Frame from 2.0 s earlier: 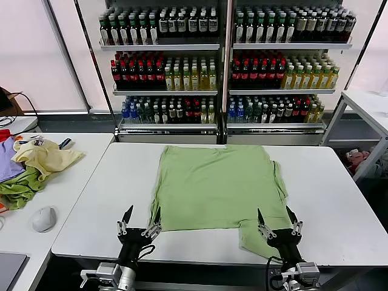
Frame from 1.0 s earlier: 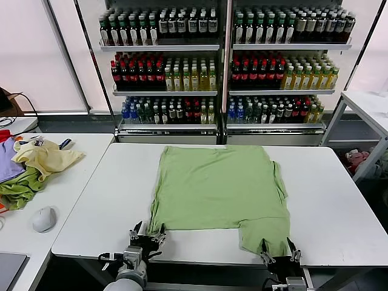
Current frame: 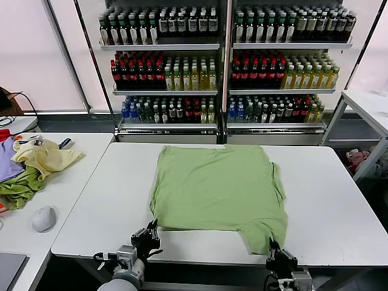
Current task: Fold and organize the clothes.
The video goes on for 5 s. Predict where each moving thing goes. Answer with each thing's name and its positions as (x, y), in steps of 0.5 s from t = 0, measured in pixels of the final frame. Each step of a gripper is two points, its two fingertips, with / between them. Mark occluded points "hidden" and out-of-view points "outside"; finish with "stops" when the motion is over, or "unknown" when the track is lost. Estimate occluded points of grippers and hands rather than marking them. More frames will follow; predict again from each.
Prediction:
light green shirt: (220, 193) (218, 183) (218, 174) (218, 174) (218, 174) (218, 174) (218, 174) (218, 174) (219, 185) (221, 196) (221, 206)
robot's left gripper: (154, 220)/(156, 221) (152, 203)/(154, 203) (152, 191)/(153, 191) (155, 185)/(156, 185) (154, 181)/(161, 182) (146, 187)/(166, 191) (147, 191)/(167, 194) (154, 194)/(161, 195) (158, 196)/(159, 196) (158, 216)/(159, 216) (147, 231)/(151, 232)
robot's right gripper: (274, 229)/(272, 229) (274, 195)/(272, 195) (267, 177)/(265, 177) (260, 171)/(258, 171) (261, 172)/(254, 174) (286, 184)/(265, 186) (283, 195)/(266, 197) (277, 198)/(274, 199) (280, 202)/(278, 202) (285, 219)/(283, 219) (293, 231)/(285, 231)

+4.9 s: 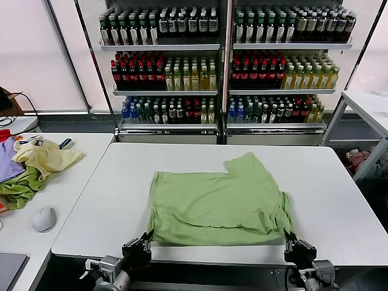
light green shirt: (221, 206) (220, 207) (219, 208) (219, 208) (219, 208) (219, 208) (217, 208) (216, 209) (218, 215) (218, 218) (215, 218)
robot's left gripper: (150, 231)/(152, 232) (134, 217)/(149, 220) (137, 186)/(159, 188) (148, 173)/(168, 175) (148, 175)/(167, 177) (153, 180)/(165, 181) (158, 181)/(159, 181) (156, 175)/(157, 176) (158, 194)/(160, 194) (155, 204)/(161, 205) (139, 211)/(159, 211)
robot's right gripper: (291, 232)/(286, 233) (296, 210)/(276, 212) (273, 173)/(251, 176) (261, 154)/(242, 156) (261, 157)/(242, 158) (258, 164)/(247, 165) (252, 165)/(249, 165) (258, 161)/(257, 161) (272, 177)/(270, 177) (278, 190)/(270, 190) (289, 195)/(267, 196)

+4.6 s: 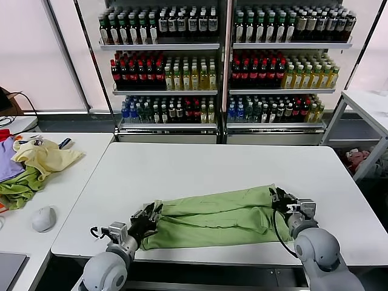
light green shirt: (218, 219) (214, 218) (211, 218) (187, 215) (154, 207) (173, 206) (180, 209) (180, 209) (181, 210) (181, 210) (168, 206)
robot's left gripper: (152, 205)/(161, 206) (138, 214)/(160, 214) (142, 221)/(153, 220) (119, 206)/(121, 206) (97, 179)/(99, 179) (161, 177)/(163, 176) (192, 185)/(201, 183) (170, 191)/(189, 188) (134, 202)/(156, 200) (145, 206)/(160, 206) (152, 206)/(154, 206)
robot's right gripper: (281, 191)/(270, 191) (291, 196)/(268, 197) (293, 196)/(269, 197) (295, 191)/(270, 192) (292, 191)/(268, 192) (295, 191)/(270, 193) (297, 190)/(272, 192) (293, 190)/(269, 192) stops

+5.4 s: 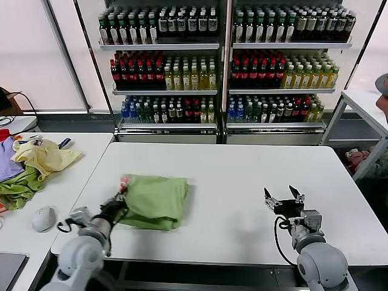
light green shirt: (152, 202) (95, 179) (159, 187) (195, 189) (198, 191) (198, 191) (202, 188) (215, 184) (228, 181) (234, 179) (234, 179)
robot's left gripper: (125, 190)/(126, 190) (97, 158)/(99, 157) (174, 171)/(175, 171) (215, 172)/(223, 173) (199, 170)/(220, 173) (145, 182)/(168, 181) (134, 189)/(158, 189) (136, 192)/(160, 192) (140, 192)/(165, 193) stops
robot's right gripper: (290, 188)/(266, 190) (291, 189)/(266, 191) (297, 189)/(272, 191) (299, 185)/(273, 187) (276, 183)/(252, 185) (241, 181)/(220, 184) (233, 187)/(220, 189) (242, 181)/(240, 181) (266, 164)/(257, 166) (293, 168)/(270, 171) (303, 181)/(276, 183)

